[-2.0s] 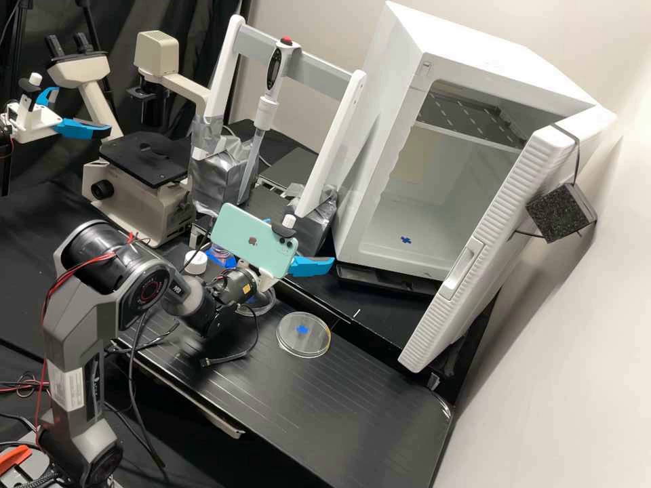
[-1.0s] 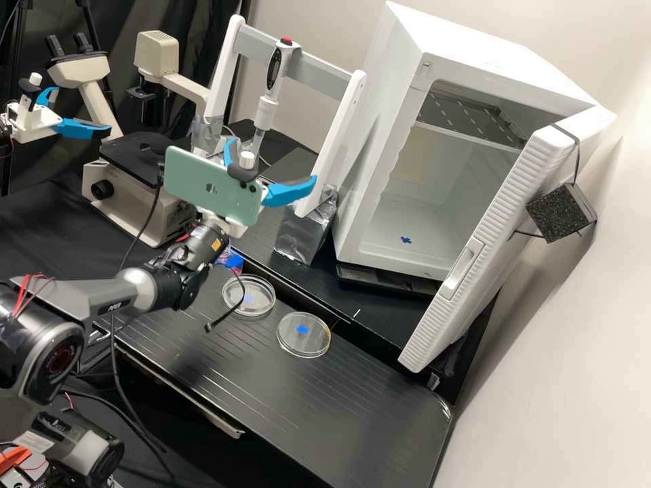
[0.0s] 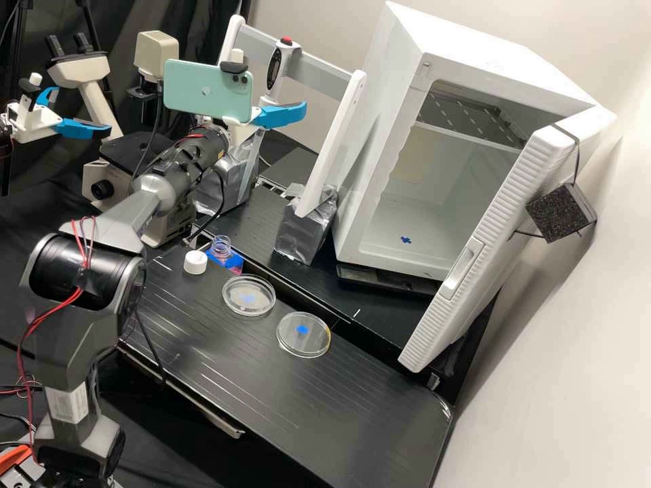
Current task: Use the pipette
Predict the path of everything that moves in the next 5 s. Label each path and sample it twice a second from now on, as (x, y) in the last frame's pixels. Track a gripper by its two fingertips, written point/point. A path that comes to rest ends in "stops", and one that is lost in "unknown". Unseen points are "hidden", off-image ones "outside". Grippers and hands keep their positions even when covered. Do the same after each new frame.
white pipette with red button: (267, 111) (267, 111) (267, 111) (267, 111) (267, 111) (267, 112) (267, 112) (267, 112) (275, 104) (284, 94) (282, 95)
robot's right gripper: (303, 108)/(231, 90) (281, 97)/(266, 93) (285, 102)/(271, 99) (285, 106)/(271, 103) (288, 108)/(273, 104) (286, 108)/(272, 104) (287, 109)/(273, 105) (286, 108)/(272, 104) (290, 105)/(275, 101) (306, 89)/(290, 84) (303, 89)/(288, 82)

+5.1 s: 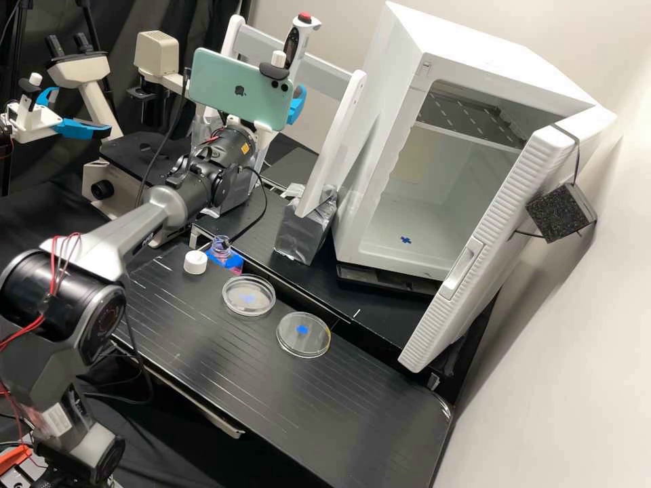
white pipette with red button: (282, 96) (264, 116) (251, 135) (249, 156) (247, 170) (242, 183) (240, 199) (240, 181) (239, 148) (243, 141) (254, 166)
robot's right gripper: (301, 92)/(285, 85) (283, 115)/(267, 108) (271, 130)/(256, 124) (270, 147)/(255, 141) (270, 170)/(255, 163) (263, 174)/(249, 167) (258, 197)/(245, 190) (260, 186)/(246, 180) (260, 141)/(245, 134) (267, 134)/(250, 130) (277, 159)/(261, 155)

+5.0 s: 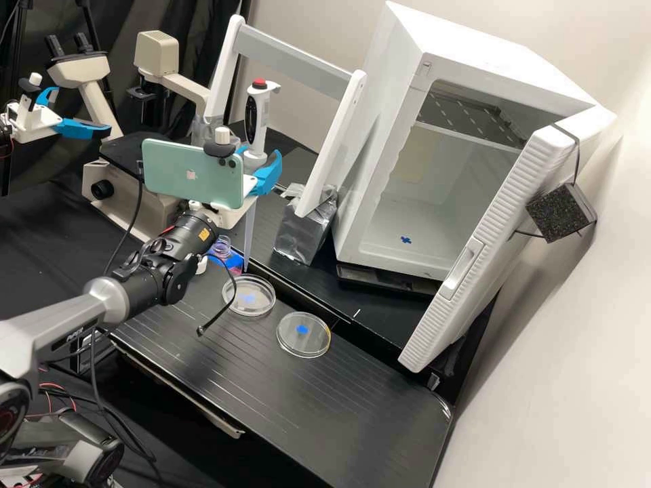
white pipette with red button: (254, 166) (258, 163) (261, 161) (264, 159) (255, 90) (258, 72) (267, 85) (275, 97) (273, 106) (270, 110) (269, 112)
robot's right gripper: (277, 159)/(261, 155) (290, 169)/(274, 165) (290, 169)/(273, 164) (287, 152)/(270, 148) (278, 85)/(260, 81) (278, 68)/(262, 65) (289, 81)/(273, 77) (293, 96)/(278, 92) (289, 98)/(273, 94) (287, 108)/(272, 104) (314, 118)/(242, 100)

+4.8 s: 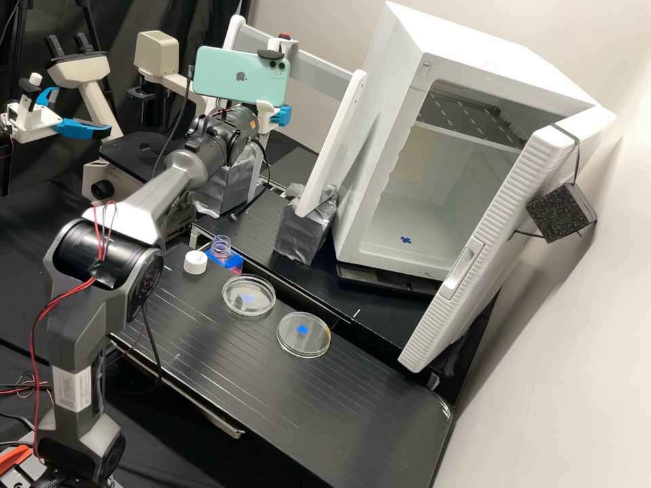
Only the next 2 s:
robot's right gripper: (314, 117)/(241, 99) (315, 114)/(242, 96) (315, 120)/(242, 101) (309, 128)/(230, 103) (313, 175)/(237, 136)

